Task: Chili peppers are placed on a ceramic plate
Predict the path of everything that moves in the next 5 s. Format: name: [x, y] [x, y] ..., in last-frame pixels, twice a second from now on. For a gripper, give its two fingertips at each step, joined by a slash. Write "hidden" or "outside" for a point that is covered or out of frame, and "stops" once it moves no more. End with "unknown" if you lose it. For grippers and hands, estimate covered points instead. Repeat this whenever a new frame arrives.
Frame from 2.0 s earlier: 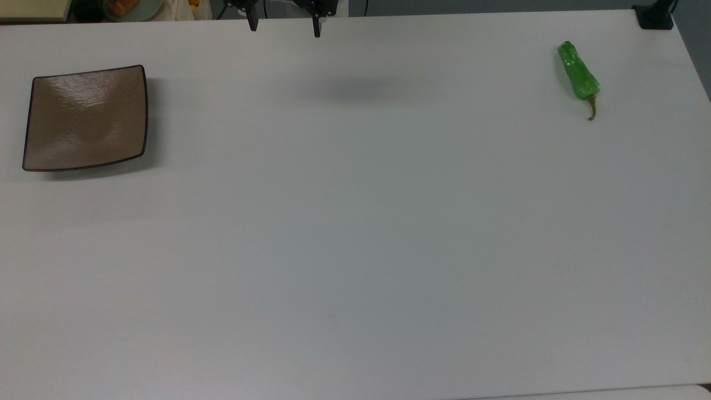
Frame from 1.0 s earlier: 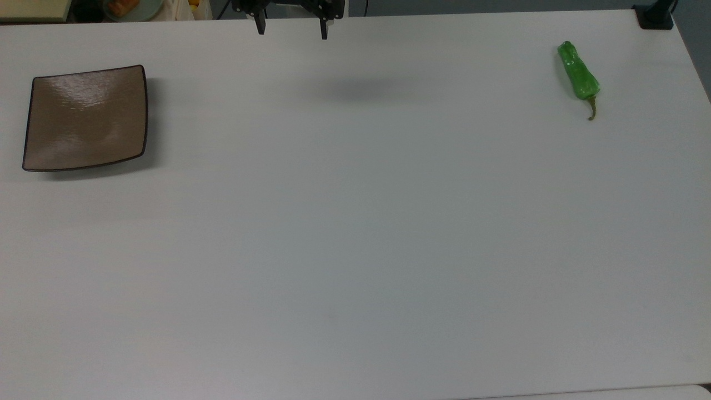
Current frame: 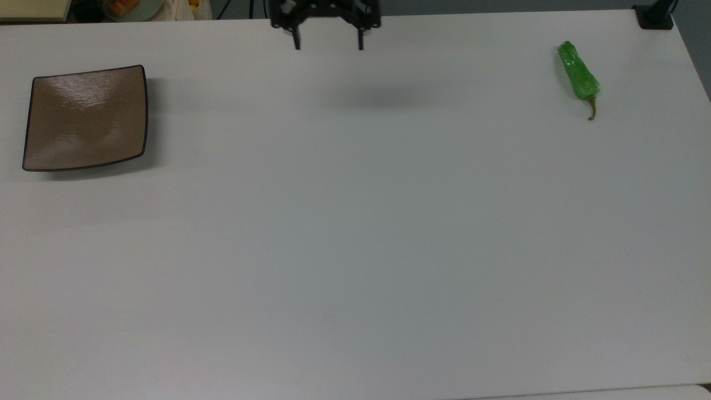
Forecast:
green chili pepper: [581, 76] [581, 76] [581, 76] [581, 76] [581, 76] [581, 76] [581, 76] [581, 76] [583, 76] [584, 76] [568, 68]
gripper: [303, 47]/[360, 47] [393, 45]/[450, 42] [475, 55]/[528, 48] [520, 49]/[571, 37] [546, 51]/[594, 38] [557, 65]/[602, 52] [551, 76]/[593, 65] [556, 84]/[598, 75] [578, 86]/[597, 82] [578, 87]/[597, 83] [563, 79]/[580, 73]

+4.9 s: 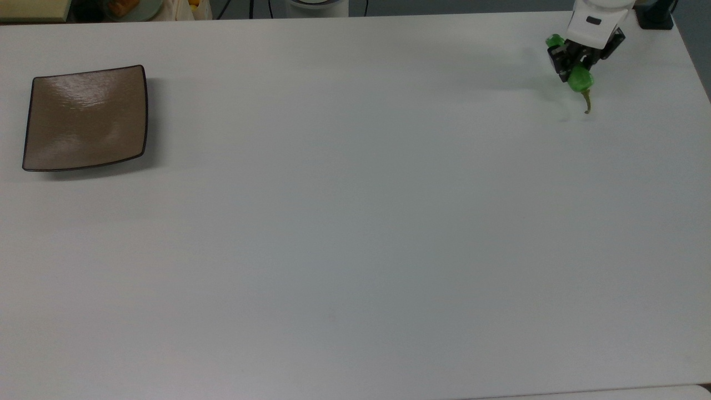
green chili pepper: [573, 68] [529, 73] [459, 92] [376, 107] [282, 111] [190, 102] [117, 92] [83, 99] [90, 119] [96, 121] [101, 122]
gripper: [566, 80]/[584, 75] [524, 87]/[541, 81] [452, 108]/[471, 100] [374, 123]/[393, 115] [270, 128]/[291, 120] [178, 115]/[201, 108] [106, 94]/[129, 89] [68, 112]/[91, 110] [58, 116]/[103, 111] [65, 119]/[121, 117] [115, 94]/[169, 94]

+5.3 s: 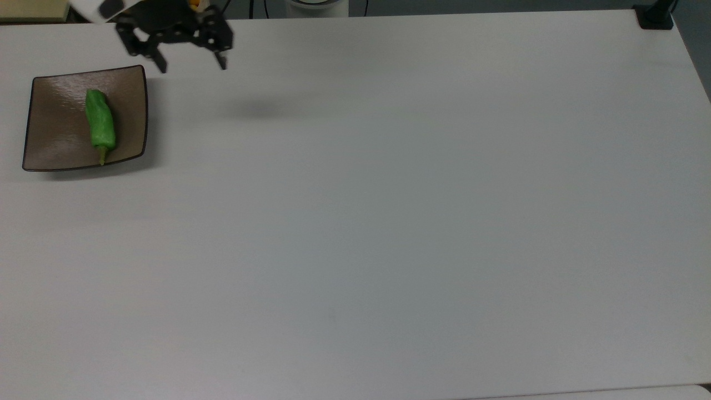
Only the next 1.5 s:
gripper: [165, 71]/[219, 68] [246, 61]/[303, 62] [277, 62]/[334, 65] [283, 62]/[340, 66]

